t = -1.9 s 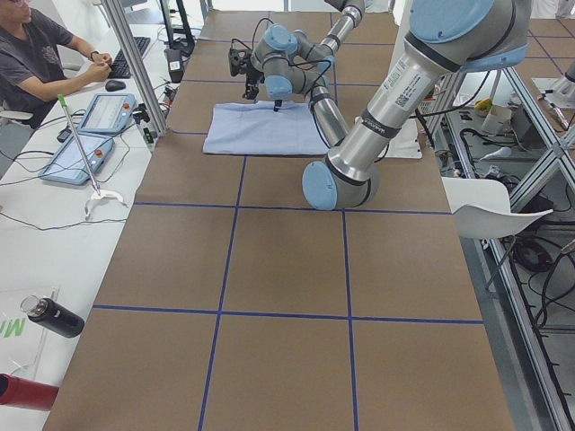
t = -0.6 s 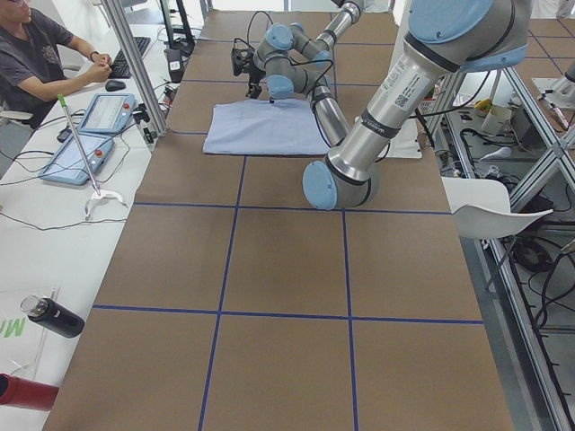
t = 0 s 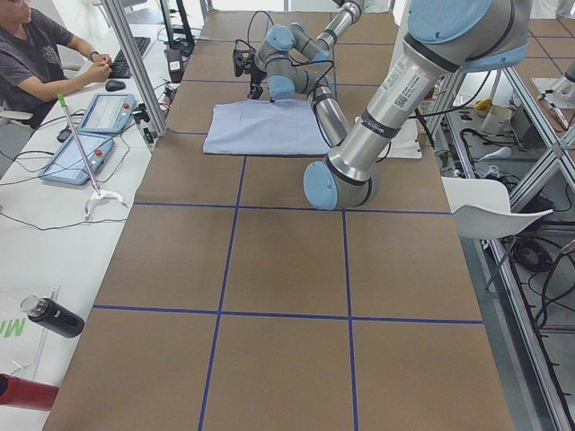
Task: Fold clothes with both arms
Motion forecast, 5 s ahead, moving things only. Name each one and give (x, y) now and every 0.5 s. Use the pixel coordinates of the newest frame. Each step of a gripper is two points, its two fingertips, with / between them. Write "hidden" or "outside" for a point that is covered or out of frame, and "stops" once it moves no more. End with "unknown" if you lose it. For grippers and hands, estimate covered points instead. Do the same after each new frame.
robot's left gripper: (249, 97)/(246, 76) (249, 98)/(247, 76) (249, 97)/(247, 76) (250, 97)/(247, 76) (250, 98)/(247, 77) (257, 103)/(255, 82) (279, 118)/(275, 97) (307, 139)/(300, 121) (323, 148)/(315, 131) (328, 154)/(320, 138) (333, 156)/(325, 142)
robot's right gripper: (273, 103)/(270, 91) (272, 105)/(269, 93) (273, 105)/(271, 93) (273, 104)/(270, 91) (272, 101)/(269, 88) (272, 96)/(270, 84) (282, 87)/(279, 76) (290, 81)/(290, 72) (294, 83)/(294, 74) stops

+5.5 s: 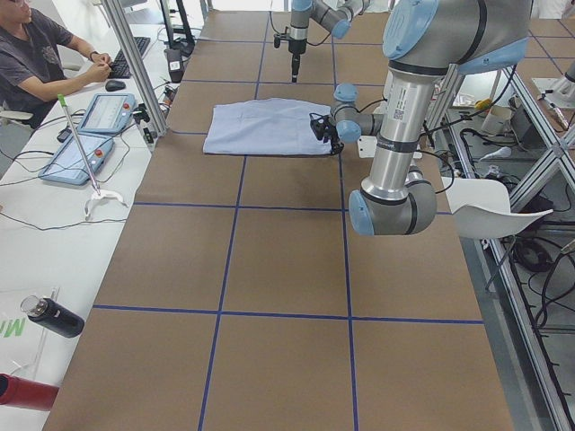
robot's right gripper: (295, 84)/(295, 75) (295, 84)/(295, 75) (295, 84)/(295, 75) (301, 90)/(304, 81) (314, 103)/(322, 94) (327, 112)/(336, 104) (329, 118)/(338, 109) (327, 119)/(337, 110) stops

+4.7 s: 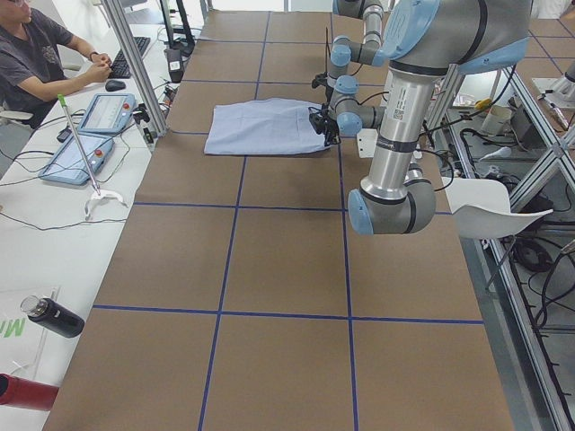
light blue shirt: (268, 128) (268, 128) (268, 128) (268, 128) (268, 128) (276, 129) (289, 130) (297, 131) (297, 130) (292, 131) (284, 133)
robot's left gripper: (326, 146)/(326, 146) (327, 146)/(326, 145) (327, 146)/(326, 145) (326, 146)/(326, 145) (326, 146)/(326, 145) (327, 141)/(327, 140) (338, 133)/(338, 133) (361, 129)/(361, 129) (356, 123)/(356, 123) (332, 116)/(331, 115) (305, 119)/(305, 118)
robot's right gripper: (325, 122)/(335, 113) (327, 122)/(336, 112) (329, 123)/(338, 113) (328, 122)/(336, 114) (328, 119)/(329, 117) (327, 113)/(328, 113) (335, 104)/(336, 104) (356, 97)/(357, 96) (344, 90)/(345, 90) (322, 83)/(322, 83) (302, 87)/(302, 87)

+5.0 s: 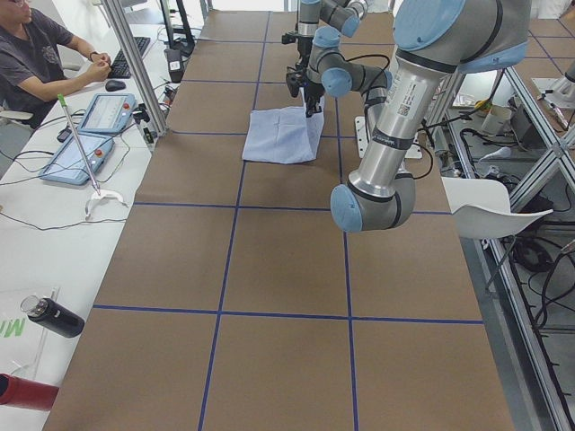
light blue shirt: (285, 133) (281, 134) (277, 136) (271, 136) (267, 136) stops
robot's left gripper: (307, 118)/(307, 117) (290, 121)/(290, 120) (273, 125)/(273, 124) (259, 133)/(259, 133) (252, 137)/(251, 136) (247, 136)/(246, 133) (236, 140)/(230, 123) (233, 147)/(227, 127) stops
robot's right gripper: (303, 87)/(304, 87) (289, 91)/(289, 91) (274, 101)/(275, 100) (267, 107)/(268, 107) (259, 112)/(260, 112) (255, 112)/(258, 110) (247, 106)/(259, 101) (256, 112)/(265, 106) (269, 121)/(274, 113) (289, 116)/(293, 107) (295, 118)/(299, 108)

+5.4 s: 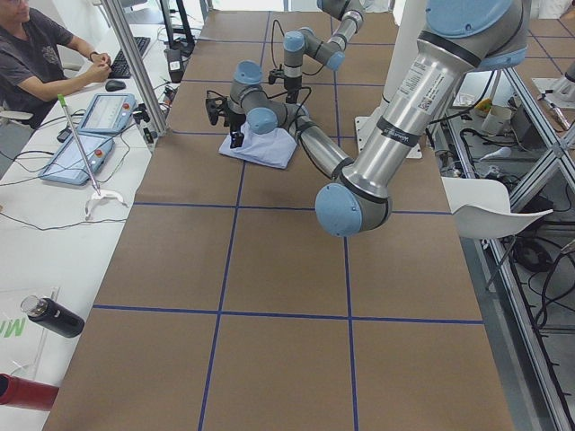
robot's left gripper: (233, 148)/(227, 128) (233, 148)/(227, 128) (233, 148)/(227, 128) (236, 158)/(235, 138) (221, 194)/(229, 173) (195, 257)/(211, 233) (186, 294)/(210, 268) (197, 315)/(220, 288) (215, 325)/(233, 295) (241, 315)/(251, 283) (245, 311)/(255, 281)
robot's right gripper: (290, 118)/(294, 108) (289, 120)/(294, 110) (287, 118)/(292, 108) (268, 93)/(272, 83) (263, 63)/(264, 52) (265, 32)/(263, 22) (273, 15)/(271, 7) (279, 14)/(278, 5) (289, 15)/(289, 6) (292, 14)/(293, 6) (295, 12)/(296, 5)

